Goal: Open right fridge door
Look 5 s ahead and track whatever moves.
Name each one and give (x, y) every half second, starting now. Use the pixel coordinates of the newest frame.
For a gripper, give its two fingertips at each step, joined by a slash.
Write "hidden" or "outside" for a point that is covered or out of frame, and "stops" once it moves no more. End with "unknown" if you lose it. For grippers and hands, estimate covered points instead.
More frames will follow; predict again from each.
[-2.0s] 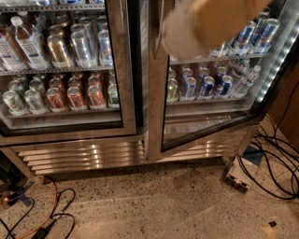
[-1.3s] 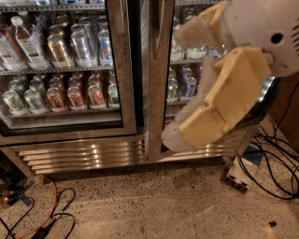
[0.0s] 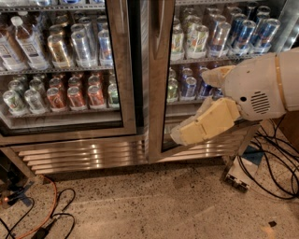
robot gripper: (172, 135)/(203, 75) (174, 125)/(205, 67) (179, 96)/(211, 43) (180, 79)/(212, 30) (177, 67)/(206, 21) (171, 53)/(190, 14) (165, 45)/(180, 11) (160, 42)/(174, 12) (156, 42)/(170, 13) (154, 41)/(171, 9) (152, 39)/(173, 6)

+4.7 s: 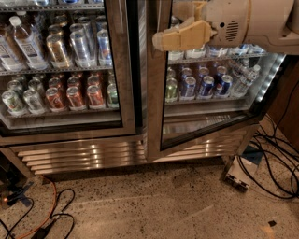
robot gripper: (154, 41)/(171, 8) (152, 39)/(173, 6) (154, 40)/(173, 5) (157, 42)/(174, 5) (161, 45)/(175, 5) (164, 47)/(176, 4) (164, 45)/(177, 3) (164, 42)/(176, 3) (162, 39)/(178, 5) (164, 42)/(179, 7) (160, 40)/(174, 10)

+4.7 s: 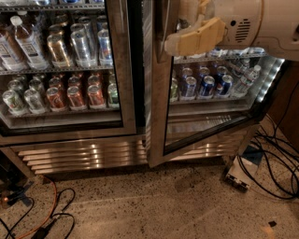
steel-framed glass fridge door: (216, 67) (218, 68) (218, 68) (218, 68) (218, 68) (219, 69) (220, 70) (221, 70) (221, 71) (217, 68) (219, 69)
robot gripper: (166, 45)/(179, 9) (158, 38)/(171, 10) (158, 30)/(168, 11) (163, 24)/(167, 11) (166, 22)/(168, 11) (169, 20)/(169, 11) (169, 19)/(170, 11) (170, 22)/(171, 13) (172, 30)/(173, 15) (193, 48)/(188, 8) (217, 38)/(208, 4)

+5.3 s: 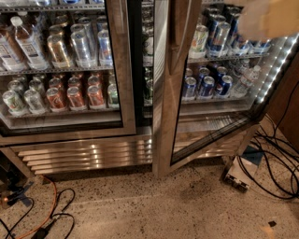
steel-framed glass fridge door: (221, 70) (225, 73) (228, 75) (229, 76) (229, 76) (230, 76) (230, 77) (231, 77) (233, 78) (236, 81) (249, 99)

